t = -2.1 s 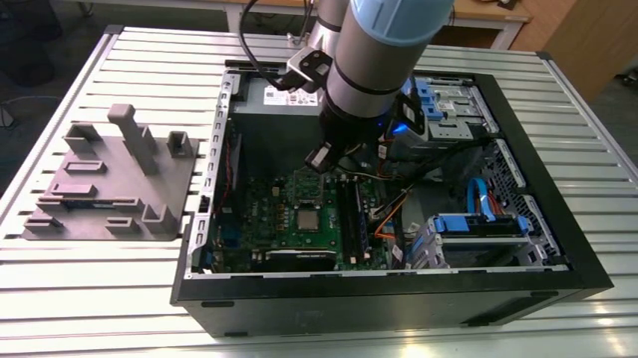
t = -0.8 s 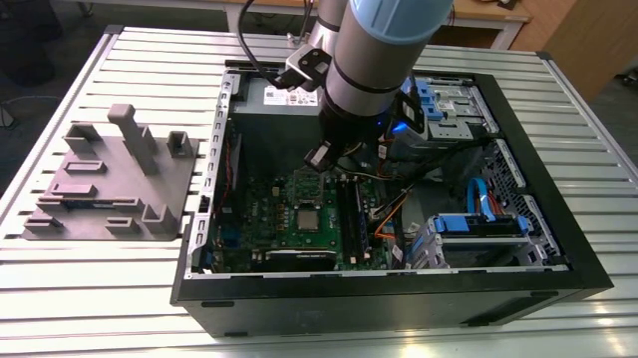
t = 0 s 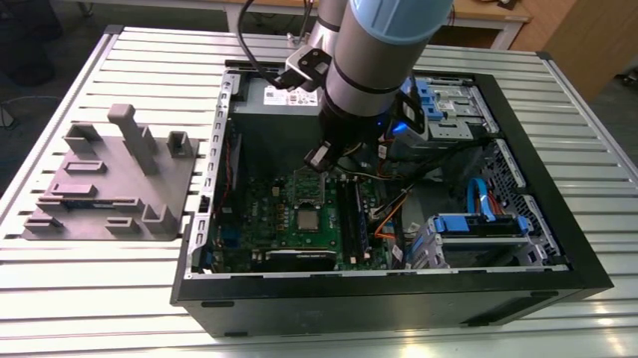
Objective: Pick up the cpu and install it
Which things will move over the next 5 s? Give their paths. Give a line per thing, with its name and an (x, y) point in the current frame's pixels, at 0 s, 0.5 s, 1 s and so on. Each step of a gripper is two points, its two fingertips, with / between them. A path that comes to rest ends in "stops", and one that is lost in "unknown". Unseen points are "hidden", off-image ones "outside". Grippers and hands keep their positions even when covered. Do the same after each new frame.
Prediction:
metal CPU socket cover: (308, 186) (308, 196) (308, 207) (308, 216) (308, 219) stops
gripper: (330, 166)/(330, 166) (330, 170)/(330, 170) (330, 172)/(330, 172) (330, 172)/(330, 172) (330, 172)/(330, 172) (330, 172)/(330, 172) (330, 173)/(330, 173) (330, 176)/(329, 176) (330, 177)/(329, 177) stops

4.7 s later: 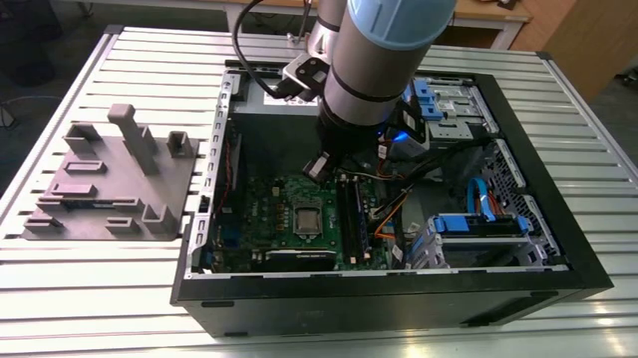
gripper: (330, 177)/(329, 177) (328, 185)/(328, 185) (326, 187)/(325, 187) (323, 188)/(323, 188) (323, 189)/(323, 189) (323, 189)/(322, 189) (323, 189)/(322, 189) (323, 189)/(323, 189) (331, 189)/(331, 189) (336, 188)/(336, 188) (336, 187)/(336, 188)

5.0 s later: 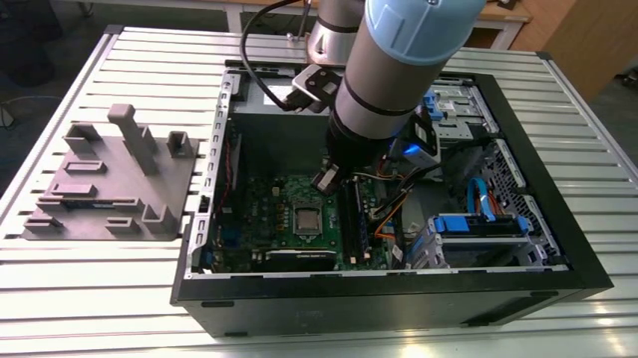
gripper: (336, 187)/(336, 188) (339, 184)/(339, 184) (341, 181)/(341, 181) (342, 177)/(342, 177) (341, 174)/(341, 174) (339, 173)/(339, 173) (338, 174)/(338, 174) (337, 179)/(337, 179) (335, 181)/(335, 181) (334, 184)/(334, 184) (333, 186)/(333, 186)

